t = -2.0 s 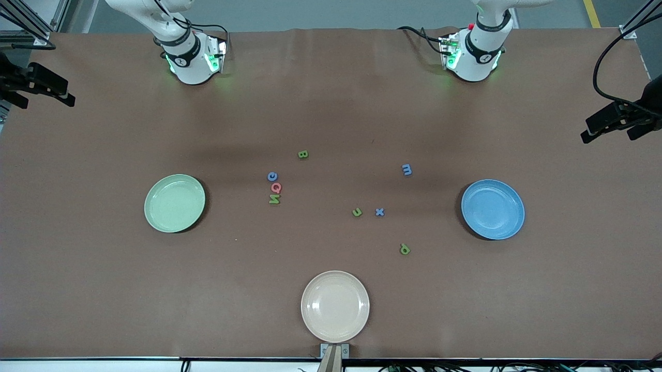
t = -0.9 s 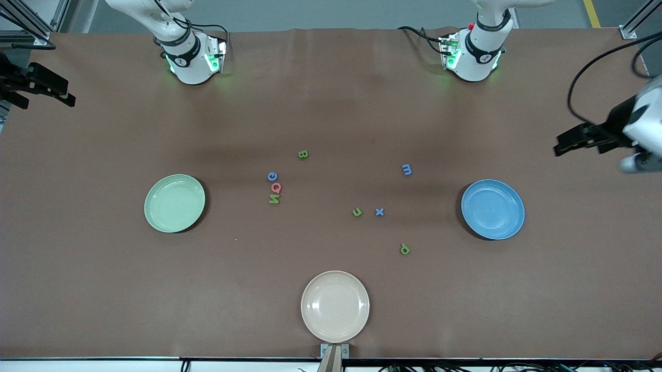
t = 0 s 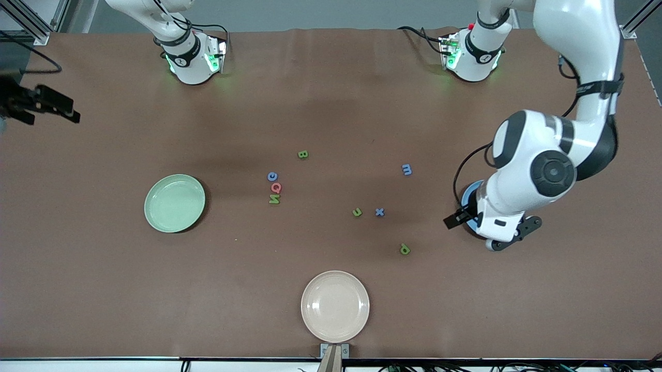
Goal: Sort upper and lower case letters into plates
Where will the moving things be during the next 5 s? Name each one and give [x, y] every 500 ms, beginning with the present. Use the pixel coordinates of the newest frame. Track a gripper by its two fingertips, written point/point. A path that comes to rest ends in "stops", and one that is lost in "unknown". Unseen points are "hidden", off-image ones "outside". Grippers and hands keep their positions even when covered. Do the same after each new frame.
robot's left gripper: [449, 223]/[476, 206] [416, 244]/[432, 221] [406, 260]/[420, 237] [399, 265]/[413, 243] [398, 262]/[409, 245] [400, 260]/[407, 248] [401, 258]/[405, 251] [415, 252]/[420, 245] [454, 214]/[461, 209] [478, 200]/[486, 197] [490, 201]/[498, 199]
robot's right gripper: [36, 121]/[78, 119] [76, 155]/[113, 153] [135, 155]/[168, 157] [178, 148]/[211, 153] [228, 147]/[257, 154] [274, 144]/[302, 150] [277, 156]/[304, 162] [289, 153]/[314, 157] [293, 150]/[316, 154] stops

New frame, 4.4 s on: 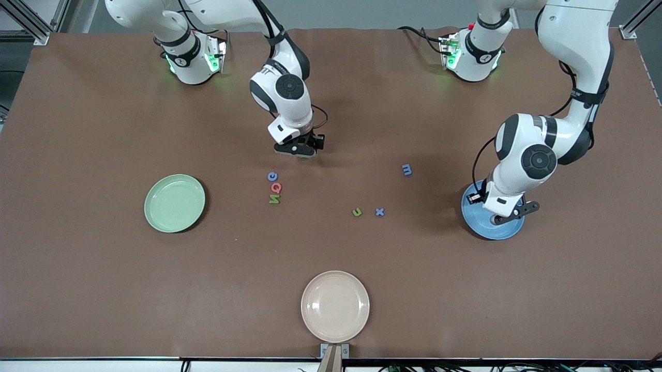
robot's left gripper: [476, 201]/[484, 198] [489, 200]/[497, 198] [487, 202]/[497, 200] [478, 205]/[502, 202] [446, 191]/[474, 185] [410, 178]/[437, 171] [397, 174]/[421, 168] [394, 177]/[418, 170] [397, 176]/[415, 171] [398, 175]/[412, 172] [400, 174]/[408, 172]
robot's right gripper: [296, 149]/[316, 151] [297, 150]/[315, 153] [297, 153]/[314, 154] [301, 155]/[311, 156] [289, 161]/[299, 163] [241, 174]/[251, 175] [185, 182]/[195, 182] [173, 182]/[183, 181] [172, 186]/[187, 185] [174, 189]/[201, 191] [236, 174]/[262, 178]

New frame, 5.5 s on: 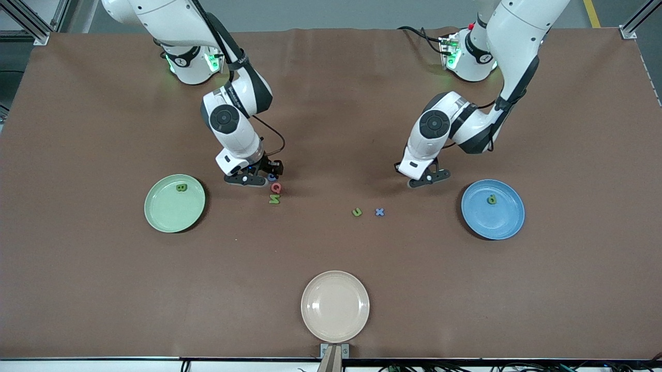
blue letter G: [272, 177] hidden hidden hidden hidden hidden hidden hidden [162, 204] stops
robot's left gripper: [408, 173]/[415, 171] [439, 188]/[446, 185] [486, 199]/[494, 197] [505, 205]/[513, 205] [505, 211]/[513, 211] [500, 213]/[517, 213] [478, 210]/[508, 211] [414, 204]/[443, 202] [381, 209]/[409, 209] [368, 211]/[394, 211] [371, 212]/[392, 213]
robot's right gripper: [257, 175]/[277, 176] [266, 174]/[284, 175] [267, 175]/[281, 177] [267, 177]/[276, 178] [227, 190]/[237, 191] [167, 203]/[178, 202] [152, 205]/[162, 204] [154, 203]/[164, 202] [149, 202]/[170, 201] [166, 200]/[194, 200] [229, 189]/[255, 192]

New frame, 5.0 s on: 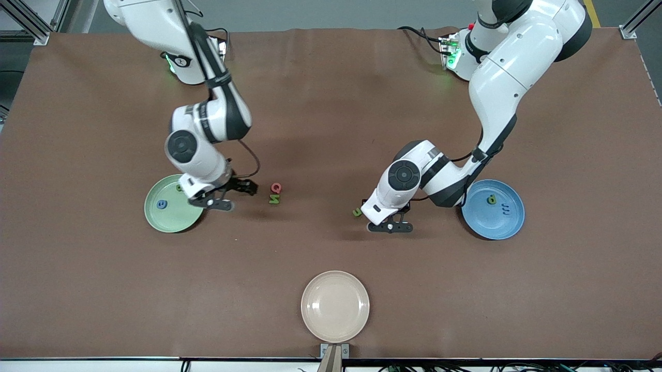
red letter Q: [276, 187] [276, 187] [276, 187] [276, 187] hidden hidden hidden hidden hidden [190, 198] [191, 199]
robot's left gripper: [370, 212]/[392, 212] [372, 212]/[390, 212] [374, 212]/[386, 212] [377, 214]/[385, 214] [403, 219]/[411, 219] [455, 206]/[463, 206] [483, 207]/[491, 208] [488, 212]/[496, 213] [488, 216]/[499, 218] [458, 210]/[486, 211] [388, 205]/[413, 194]
robot's right gripper: [226, 189]/[252, 193] [259, 181]/[284, 186] [265, 185]/[284, 189] [269, 187]/[282, 190] [272, 188]/[281, 190] [251, 189]/[261, 191] [194, 194]/[204, 194] [174, 198]/[184, 198] [185, 196]/[195, 196] [181, 196]/[194, 196] [180, 196]/[206, 197]

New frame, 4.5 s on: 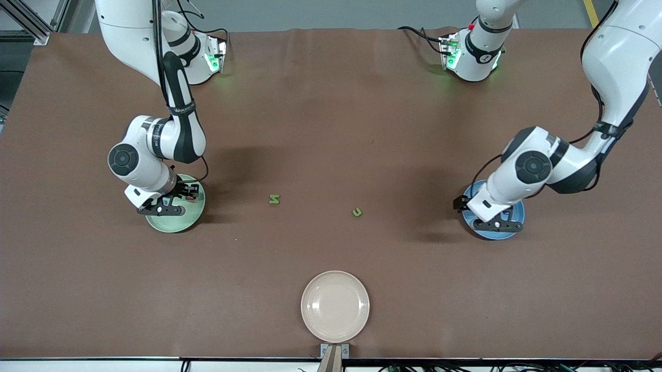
robot's left gripper: [459, 210]/[488, 212] [390, 205]/[416, 195] [352, 209]/[375, 195] [345, 219]/[366, 204] [348, 220]/[365, 209] [351, 218]/[362, 211] [354, 217]/[360, 213] [367, 218]/[373, 214] [417, 209]/[424, 206] [463, 208]/[471, 206] [478, 207]/[486, 207]
robot's right gripper: [182, 196]/[194, 196] [179, 196]/[206, 197] [217, 195]/[244, 200] [248, 201]/[274, 205] [254, 203]/[280, 207] [260, 205]/[280, 207] [268, 201]/[286, 203] [275, 200]/[284, 202] [246, 203]/[256, 203] [181, 211]/[191, 209] [165, 216]/[175, 214]

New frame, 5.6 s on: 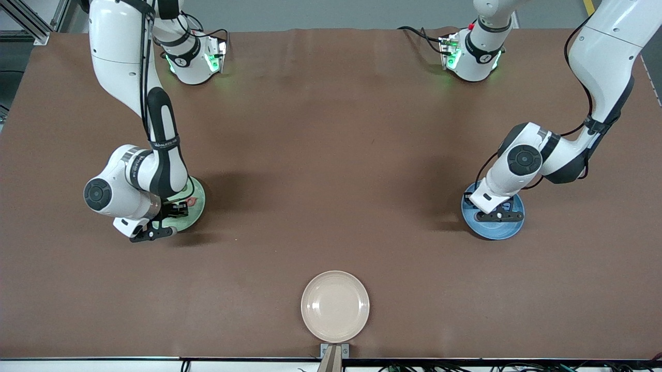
robot's left gripper: [476, 206]/[484, 206] [474, 206]/[494, 207] [481, 198]/[512, 197] [517, 175]/[552, 173] [541, 166]/[579, 164] [571, 165]/[611, 161] [572, 165]/[612, 161] [573, 165]/[614, 163] [572, 173]/[614, 172] [554, 177]/[596, 176] [580, 170]/[623, 169]
robot's right gripper: [176, 215]/[186, 213] [174, 216]/[184, 214] [172, 216]/[181, 214] [167, 217]/[181, 214] [153, 224]/[180, 219] [134, 223]/[162, 220] [120, 217]/[150, 216] [108, 205]/[143, 207] [83, 186]/[119, 188] [72, 173]/[109, 175] [60, 162]/[99, 164]

